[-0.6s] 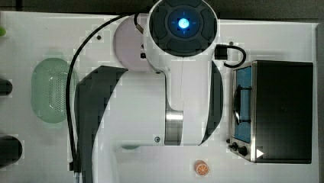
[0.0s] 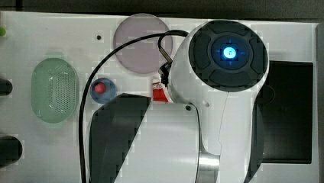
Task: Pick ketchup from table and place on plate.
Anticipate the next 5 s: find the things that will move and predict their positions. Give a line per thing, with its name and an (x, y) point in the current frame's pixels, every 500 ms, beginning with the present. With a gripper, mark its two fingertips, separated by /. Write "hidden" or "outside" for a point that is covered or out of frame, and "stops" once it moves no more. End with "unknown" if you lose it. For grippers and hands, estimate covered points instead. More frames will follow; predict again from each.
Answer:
gripper: (194, 110)/(171, 82) (183, 99)/(157, 82) (179, 102)/(153, 97) (176, 105)/(153, 107) (175, 116)/(154, 118) (171, 113)/(152, 116) (170, 113)/(155, 115) (172, 115)/(156, 117) (172, 77)/(154, 80) (166, 53)/(149, 55) (165, 59)/(149, 61)

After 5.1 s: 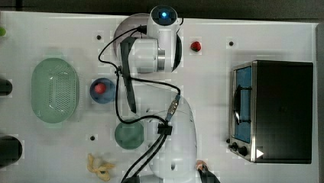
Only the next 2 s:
gripper: (164, 57)/(149, 59) (164, 47)/(145, 49) (162, 43)/(141, 46) (168, 34)/(141, 30) (182, 53)/(151, 36)

